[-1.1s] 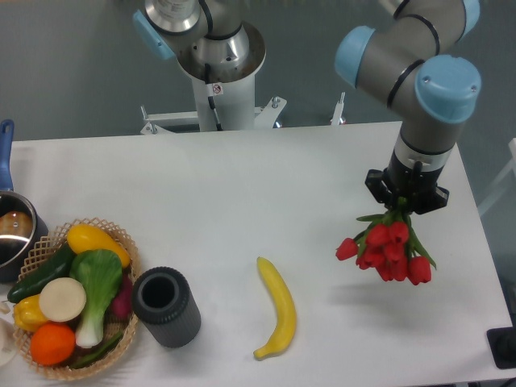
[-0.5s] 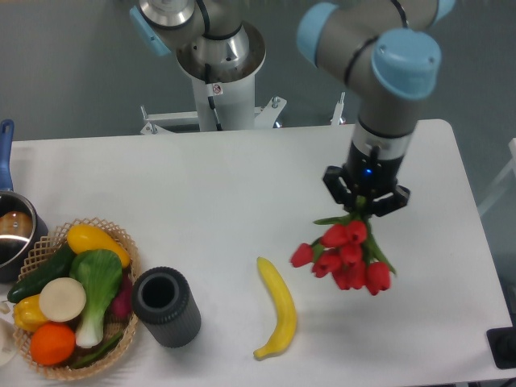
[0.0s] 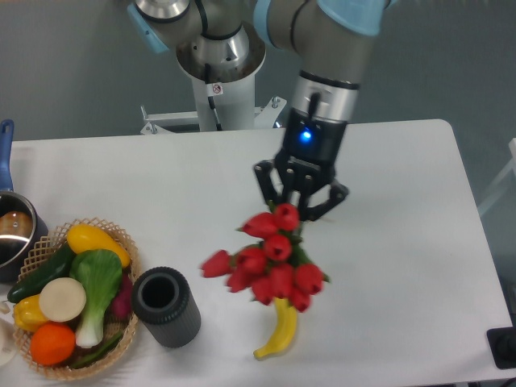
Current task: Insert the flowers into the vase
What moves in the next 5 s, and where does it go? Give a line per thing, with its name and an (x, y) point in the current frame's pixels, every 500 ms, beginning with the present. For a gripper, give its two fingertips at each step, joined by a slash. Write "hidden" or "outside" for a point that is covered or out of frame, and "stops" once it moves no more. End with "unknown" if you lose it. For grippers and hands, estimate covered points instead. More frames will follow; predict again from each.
red tulip bouquet: (270, 256) (184, 248) (132, 258) (96, 276) (73, 290) (76, 294) (99, 287) (121, 280) (139, 273) (143, 266) (143, 266)
gripper: (282, 236)/(282, 236) (202, 237)/(202, 237) (159, 250)/(159, 250) (131, 269)/(130, 268) (101, 283)/(100, 281) (106, 286)/(104, 283) (130, 314)/(127, 310) (154, 313)/(140, 298) (189, 275)/(149, 237) (236, 251)/(192, 218) (342, 247)/(292, 229)

